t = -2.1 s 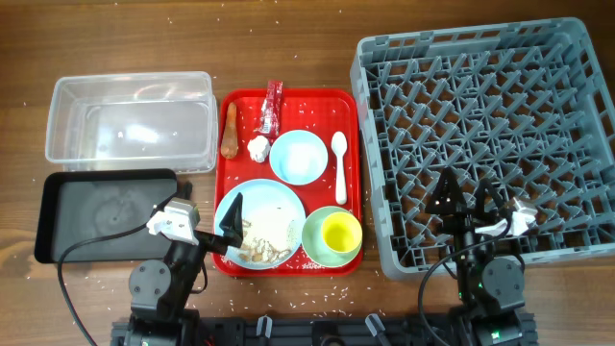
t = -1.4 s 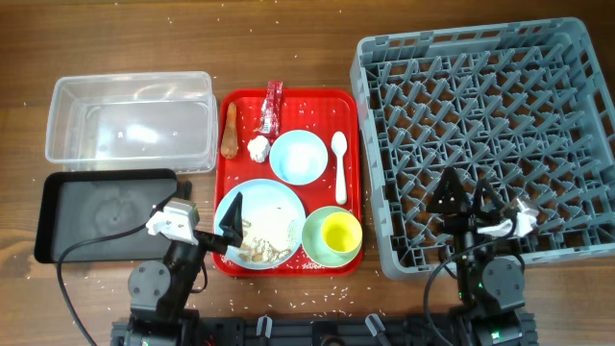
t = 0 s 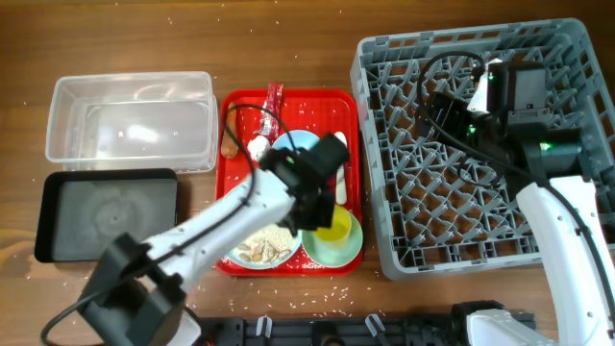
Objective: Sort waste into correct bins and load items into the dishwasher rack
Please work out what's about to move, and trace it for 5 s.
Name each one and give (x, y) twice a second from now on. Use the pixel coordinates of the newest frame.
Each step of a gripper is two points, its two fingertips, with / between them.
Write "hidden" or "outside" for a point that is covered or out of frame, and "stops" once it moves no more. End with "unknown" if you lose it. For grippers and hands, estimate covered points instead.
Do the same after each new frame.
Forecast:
yellow cup: (333, 225) (318, 141) (334, 107) (419, 171) (425, 208) (407, 210) stops
green bowl: (332, 236) (332, 236) (332, 236) (332, 236) (332, 236) (332, 236) (332, 236) (334, 189) (421, 135) (508, 80) (496, 99)
light blue plate: (260, 224) (260, 224) (260, 224) (260, 224) (260, 224) (260, 224) (260, 224) (234, 208) stops
rice and peanut scraps: (266, 237) (266, 237) (266, 237) (266, 237) (266, 237) (266, 237) (266, 237) (249, 223) stops
left gripper: (313, 225)/(329, 223) (291, 138)/(293, 148) (296, 112)/(285, 129) (298, 107)/(282, 124) (297, 105)/(281, 122) (266, 93)/(247, 115) (173, 132)/(178, 163) stops
right gripper: (423, 106)/(423, 132) (351, 103)/(344, 147) (362, 94)/(347, 131) (434, 152)/(426, 185) (421, 187)/(444, 203) (348, 159)/(350, 187) (338, 221)/(346, 209) (350, 186)/(361, 176) (428, 136)/(439, 129) (505, 86)/(516, 83) (412, 123)/(424, 119)

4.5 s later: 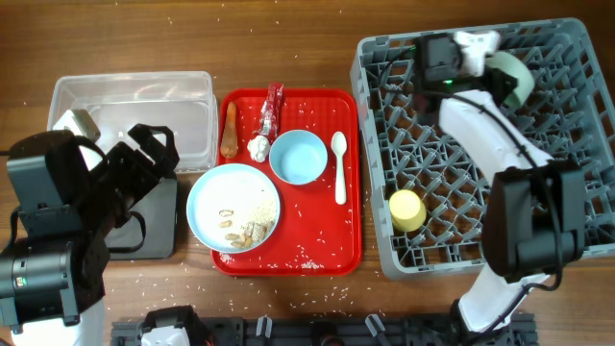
green bowl: (508, 80) (496, 99) (484, 117) (484, 117) hidden hidden (484, 117) stops
light blue bowl: (299, 157) (301, 156) (304, 156) hidden (517, 79) (542, 91) (550, 103) (542, 109) stops
white plastic spoon: (340, 166) (340, 166) (340, 166) (340, 166) (340, 166) (340, 166) (340, 166) (340, 166) (346, 148) hidden hidden
right gripper: (505, 86)/(516, 83) (412, 123)/(424, 119) (319, 159)/(332, 156) (573, 77)/(580, 86) (518, 86)/(529, 82) (543, 96)/(555, 91) (531, 74)/(539, 89) (400, 127)/(413, 139) (340, 160)/(354, 157) (354, 143)/(366, 140) (372, 149)/(392, 145)

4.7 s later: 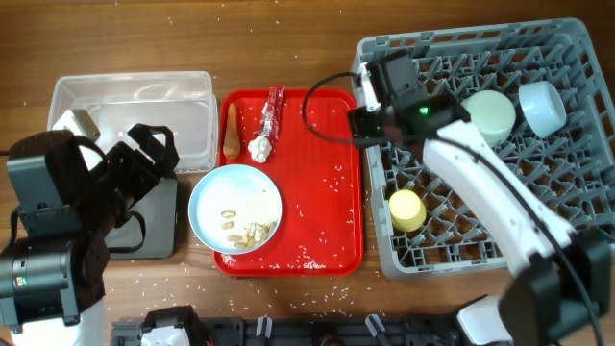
crumpled white paper: (259, 149) (259, 149) (259, 149) (259, 149) (259, 149) hidden hidden (134, 142) stops
red wrapper: (272, 111) (272, 111) (272, 111) (272, 111) (272, 111) hidden (272, 123) (272, 123) hidden (192, 119) (194, 123)
left gripper: (170, 130)/(176, 161) (170, 130)/(176, 161) (170, 130)/(176, 161) (170, 130)/(176, 161) (169, 127)/(176, 159) (244, 142)/(259, 153) (224, 132)/(238, 138) (243, 127)/(263, 131) (259, 127)/(272, 131) (238, 114)/(250, 119) (238, 117)/(254, 125)
right gripper: (360, 140)/(372, 137) (379, 155)/(406, 150) (398, 169)/(440, 162) (417, 184)/(474, 175) (414, 183)/(466, 173) stops

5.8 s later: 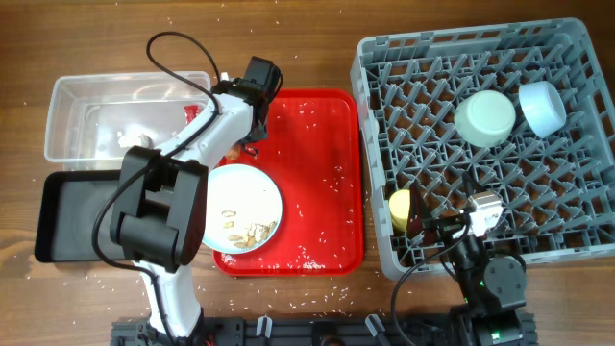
light blue plate: (235, 209) (235, 209) (235, 209) (236, 209) (237, 209) (224, 205) (200, 200) (172, 191) (145, 182) (152, 170) (172, 157)
crumpled white paper: (135, 142) (135, 142) (135, 142) hidden (102, 145) stops
carrot: (233, 134) hidden hidden hidden (137, 141) (138, 137) (138, 137) (139, 135) stops
rice and peanut scraps: (251, 224) (251, 224) (251, 224) hidden hidden hidden hidden hidden (139, 229) stops
left gripper: (227, 136)/(246, 143) (227, 129)/(244, 135) (228, 120)/(242, 126) (202, 142)/(216, 145) (272, 207)/(284, 205) (266, 203)/(274, 202) (243, 194)/(250, 192) (203, 183)/(204, 187) (163, 172)/(159, 182) (162, 170)/(157, 181) (175, 170)/(171, 181)

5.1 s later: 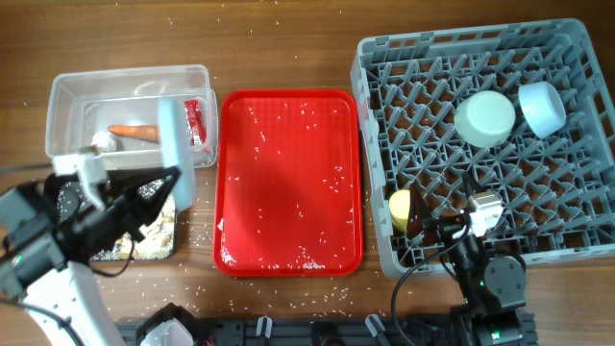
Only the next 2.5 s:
light blue plate: (177, 154) (268, 110) (336, 106) (372, 105) stops
left gripper: (179, 170)/(175, 181) (259, 125)/(254, 132) (325, 100)/(319, 109) (304, 103)/(297, 136) (214, 145)/(222, 192) (172, 182)/(213, 188)

